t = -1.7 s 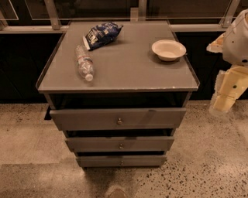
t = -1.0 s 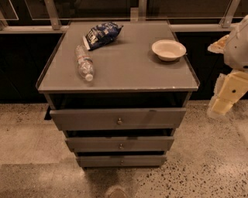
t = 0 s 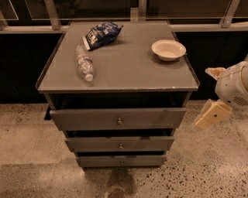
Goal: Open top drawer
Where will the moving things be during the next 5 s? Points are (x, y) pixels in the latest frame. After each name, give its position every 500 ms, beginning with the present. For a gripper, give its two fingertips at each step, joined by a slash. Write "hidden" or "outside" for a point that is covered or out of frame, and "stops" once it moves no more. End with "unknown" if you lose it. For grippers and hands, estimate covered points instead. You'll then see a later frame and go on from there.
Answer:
robot gripper with yellow fingers: (206, 70)/(196, 128) (202, 81)/(188, 132) (199, 92)/(180, 137) (189, 98)/(165, 138) (187, 99)/(163, 137) (182, 101)/(160, 132) (175, 107)/(162, 124) (168, 112)/(165, 117) (165, 112)/(164, 114) (162, 107)/(161, 108) (161, 100)/(160, 102)

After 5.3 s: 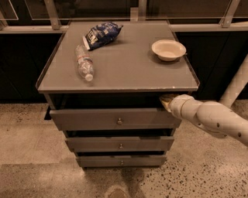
gray top drawer: (119, 114) (119, 114) (119, 115) (119, 116) (119, 116) (118, 118) (118, 120) (118, 122) (118, 124) (118, 126) (118, 127)
robot gripper with yellow fingers: (160, 97)/(160, 99) (158, 97)/(158, 99) (157, 97)/(157, 99) (157, 98)/(157, 100) (158, 100)/(157, 102) (159, 103)/(158, 106) (159, 108)/(159, 109) (160, 110)/(159, 112) (160, 113)/(159, 115) (160, 116)/(159, 119) (158, 119)/(157, 121)

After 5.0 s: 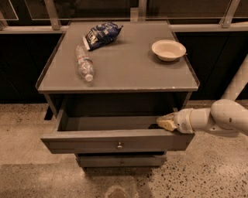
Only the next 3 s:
gray top drawer: (118, 127) (118, 130) (118, 132) stops
robot gripper with yellow fingers: (158, 119)/(157, 121) (157, 124)/(156, 127) (158, 126)/(157, 129) (164, 120)/(162, 122) (167, 116)/(163, 121) (170, 115)/(160, 123) (172, 113)/(157, 126)

